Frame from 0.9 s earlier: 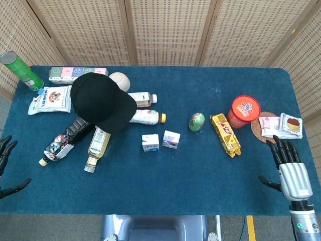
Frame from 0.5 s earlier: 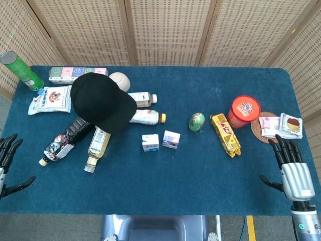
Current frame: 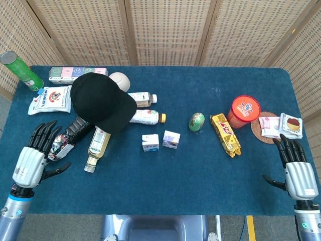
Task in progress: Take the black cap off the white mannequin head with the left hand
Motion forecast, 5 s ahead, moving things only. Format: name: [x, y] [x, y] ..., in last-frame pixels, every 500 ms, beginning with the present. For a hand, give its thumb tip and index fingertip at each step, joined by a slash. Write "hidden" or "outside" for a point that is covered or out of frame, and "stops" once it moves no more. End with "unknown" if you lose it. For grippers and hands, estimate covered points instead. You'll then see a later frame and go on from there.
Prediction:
black baseball cap: [102, 102] [102, 102] [102, 102] [103, 101] [103, 100] [103, 101] [102, 100] [101, 99] [98, 96] [92, 86] [57, 59]
left robot hand: [70, 163]/[61, 127] [102, 154]/[95, 119] [115, 146]/[113, 110] [120, 137]/[121, 103] [124, 132]/[122, 101] [123, 129]/[122, 105] [119, 127]/[120, 111] [115, 123]/[116, 112] [113, 116]/[114, 108] [100, 98]/[99, 92] [61, 80]/[52, 72]
right robot hand: [263, 175]/[274, 139] [261, 176]/[271, 140] [262, 177]/[272, 140] [260, 180]/[271, 142] [262, 180]/[273, 142] [261, 181]/[273, 142] [260, 181]/[272, 142] [260, 182]/[271, 143] [260, 182]/[270, 143] [259, 183]/[268, 144] [257, 183]/[265, 145]

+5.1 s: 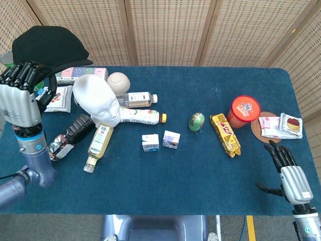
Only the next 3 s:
black baseball cap: [48, 52] [87, 114] [115, 146] [146, 138] [151, 125] [151, 131] [147, 138]
left robot hand: [52, 76]/[41, 68] [60, 141]/[54, 133] [84, 158]/[79, 153] [122, 144]/[118, 139] [131, 132]/[131, 128] [130, 135]/[133, 131] [123, 138]/[127, 135]
right robot hand: [256, 183]/[264, 145] [255, 184]/[264, 146] [254, 184]/[262, 146] [252, 186]/[257, 148] [250, 187]/[254, 149] stops

